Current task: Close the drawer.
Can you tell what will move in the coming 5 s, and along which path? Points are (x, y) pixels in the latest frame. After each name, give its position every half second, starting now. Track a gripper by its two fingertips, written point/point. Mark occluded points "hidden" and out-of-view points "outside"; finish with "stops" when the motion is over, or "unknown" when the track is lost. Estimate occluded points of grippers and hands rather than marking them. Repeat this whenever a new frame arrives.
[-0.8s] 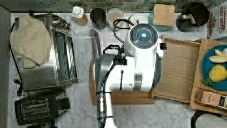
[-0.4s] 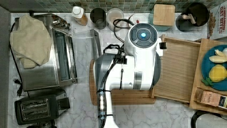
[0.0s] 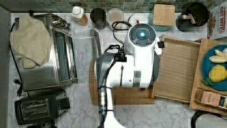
wooden drawer with black handle: (175, 69) (175, 69) (175, 69) (175, 69) (175, 69) (176, 69) (178, 69) (192, 72) (208, 75) (210, 75) (211, 75)
gripper: (134, 61)/(131, 59) (136, 57)/(133, 55) (140, 60)/(138, 59) (143, 62)/(140, 61) (144, 61)/(142, 60) (145, 62)/(143, 62) (149, 62)/(146, 62) (162, 66)/(159, 65) (181, 69)/(178, 68) (183, 69)/(180, 68) (183, 69)/(180, 68)

